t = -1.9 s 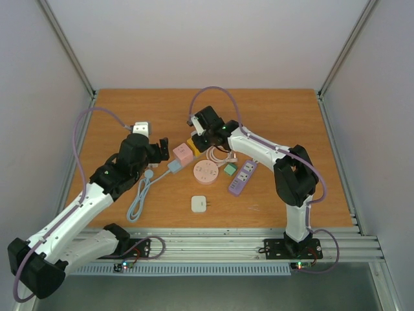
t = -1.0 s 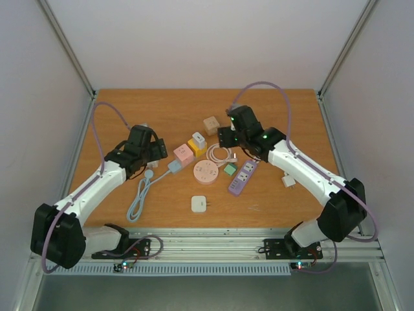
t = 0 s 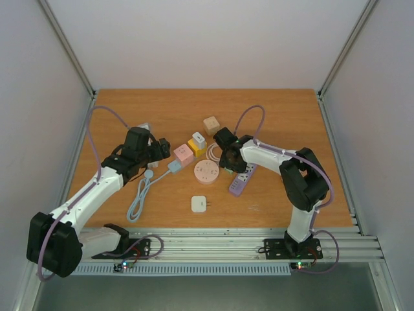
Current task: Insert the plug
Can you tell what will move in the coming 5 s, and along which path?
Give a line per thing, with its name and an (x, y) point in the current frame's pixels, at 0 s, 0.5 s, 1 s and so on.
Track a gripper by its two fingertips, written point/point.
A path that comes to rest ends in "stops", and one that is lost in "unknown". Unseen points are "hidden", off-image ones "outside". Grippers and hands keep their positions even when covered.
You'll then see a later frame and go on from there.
small green plug adapter: (230, 169) (231, 169) (230, 162) (220, 144) (214, 138) (208, 134) (199, 131) (188, 136) (183, 141) (183, 145) (183, 149)
robot's left gripper: (149, 149)/(169, 144) (149, 148)/(168, 143) (160, 146)/(179, 143) (191, 140)/(209, 146) (207, 135)/(219, 140) (215, 135)/(221, 137) (198, 130)/(204, 134) (183, 140)/(187, 145) (182, 142)/(186, 146) stops
robot's right gripper: (226, 164)/(237, 167) (228, 165)/(238, 168) (228, 156)/(237, 160) (219, 136)/(223, 146) (214, 132)/(216, 143) (215, 127)/(218, 144) (236, 130)/(250, 141) (237, 149)/(255, 157) (236, 151)/(254, 158) stops

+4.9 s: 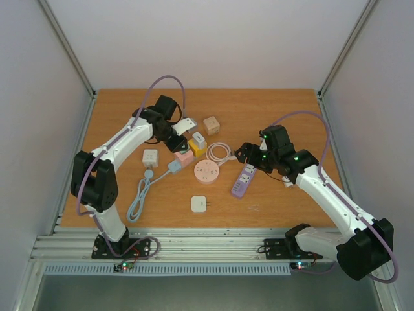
beige cube adapter: (212, 125) (212, 125) (212, 125) (212, 125) (212, 125) (212, 125) (212, 126) (212, 127) (217, 129) (224, 119) (222, 122)
robot's left gripper: (182, 144)/(186, 148) (181, 143)/(185, 147) (181, 145)/(184, 149) (181, 147)/(185, 151) (181, 146)/(186, 151) (174, 127)/(190, 140) (142, 113)/(168, 120) (145, 135)/(169, 136) (147, 135)/(171, 136) (166, 129)/(187, 132) (199, 131)/(220, 137)
robot's right gripper: (235, 154)/(253, 161) (235, 154)/(252, 161) (235, 154)/(252, 162) (235, 155)/(252, 162) (243, 155)/(262, 163) (240, 145)/(261, 152) (207, 122)/(228, 124) (202, 125)/(219, 123) (208, 127)/(221, 125) (221, 111)/(235, 116) (216, 121)/(223, 134)

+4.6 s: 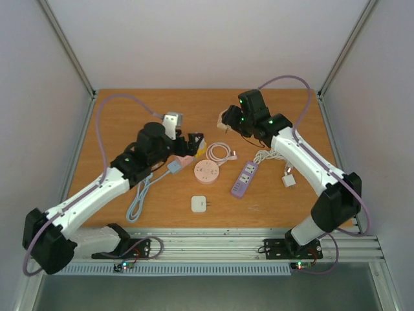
beige cube adapter: (224, 121) (221, 123) (218, 125) (215, 127) (213, 129) (212, 131) (210, 129) (206, 127) (207, 129) (216, 130) (220, 154)
robot's left gripper: (181, 131)/(202, 135) (203, 131)/(224, 138) (209, 131)/(224, 134) (212, 131)/(224, 133) (200, 130)/(210, 132) (205, 143)/(210, 141) (208, 138)/(205, 131) (206, 135)/(200, 127) (208, 137)/(201, 128) (186, 138)/(192, 129) (143, 140)/(166, 141)
robot's right gripper: (222, 116)/(234, 124) (216, 122)/(222, 135) (216, 122)/(221, 137) (217, 122)/(221, 137) (223, 123)/(240, 130) (219, 142)/(229, 128) (215, 146)/(216, 121) (214, 142)/(206, 118) (210, 139)/(203, 123) (216, 136)/(215, 123) (214, 160)/(222, 150)

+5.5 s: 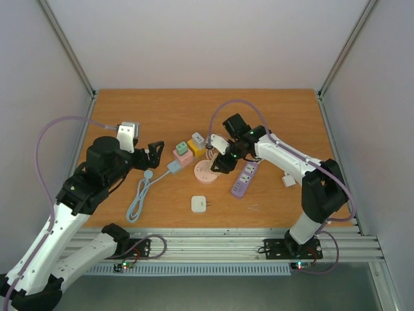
robot's left gripper: (138, 139)/(163, 143) (138, 139)/(163, 144) (139, 140)/(165, 144) (139, 140)/(164, 144) (138, 140)/(164, 144) (139, 140)/(164, 144) (139, 140)/(165, 144) (140, 144)/(166, 146) (137, 145)/(160, 140) (142, 158)/(161, 152) (146, 158)/(159, 154)
robot's right gripper: (212, 170)/(218, 159) (211, 168)/(215, 157) (211, 172)/(215, 161) (212, 171)/(216, 160) (211, 171)/(215, 160) (210, 172)/(214, 161) (207, 174)/(212, 162) (209, 180)/(218, 163) (205, 152)/(222, 136) (208, 149)/(227, 141) (208, 153)/(228, 144)

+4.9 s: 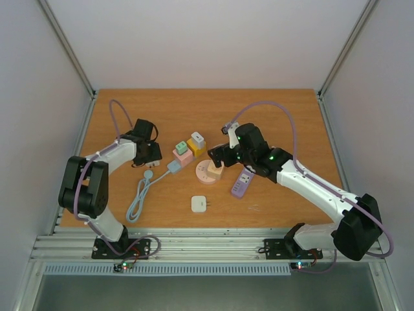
white cube adapter: (153, 157) (163, 136) (184, 123) (190, 127) (192, 129) (193, 131) (195, 135) (194, 143) (192, 147) (195, 145) (200, 134)
robot's left gripper: (146, 159)/(159, 155) (156, 133)/(168, 130) (187, 125)/(189, 123) (190, 129)/(187, 128) (193, 134)/(189, 133) (195, 135)/(191, 133) (194, 134)/(194, 129) (179, 133)/(192, 137) (189, 145)/(199, 149) (191, 145)/(198, 149) (199, 130)/(200, 142)
robot's right gripper: (208, 153)/(228, 144) (202, 154)/(220, 144) (192, 150)/(200, 130) (195, 145)/(200, 123) (194, 151)/(196, 127) (192, 150)/(194, 125) (194, 149)/(196, 129) (198, 153)/(202, 135) (193, 158)/(197, 140) (204, 159)/(214, 133) (209, 152)/(211, 133)

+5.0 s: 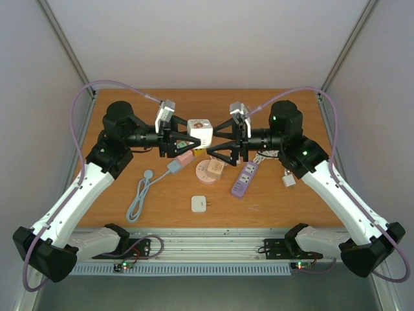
white cube adapter: (200, 133) (199, 134) (197, 135) (188, 150) (185, 150) (176, 154) (176, 161) (180, 163) (190, 167) (198, 168) (203, 168)
robot's left gripper: (199, 130)/(200, 142) (200, 129)/(197, 142) (195, 127)/(200, 140) (181, 144)/(194, 149) (181, 151)/(191, 153) (169, 157)/(181, 159) (170, 162)/(182, 164) (174, 165)/(186, 167) (183, 170)/(195, 173) (194, 168)/(206, 170) (196, 170)/(209, 172)
robot's right gripper: (208, 152)/(211, 133) (203, 145)/(200, 134) (200, 150)/(202, 136) (187, 163)/(192, 146) (188, 161)/(194, 145) (206, 154)/(224, 144) (208, 164)/(229, 163) (208, 165)/(224, 167) (212, 169)/(228, 169) (221, 160)/(241, 163) (228, 161)/(248, 166)

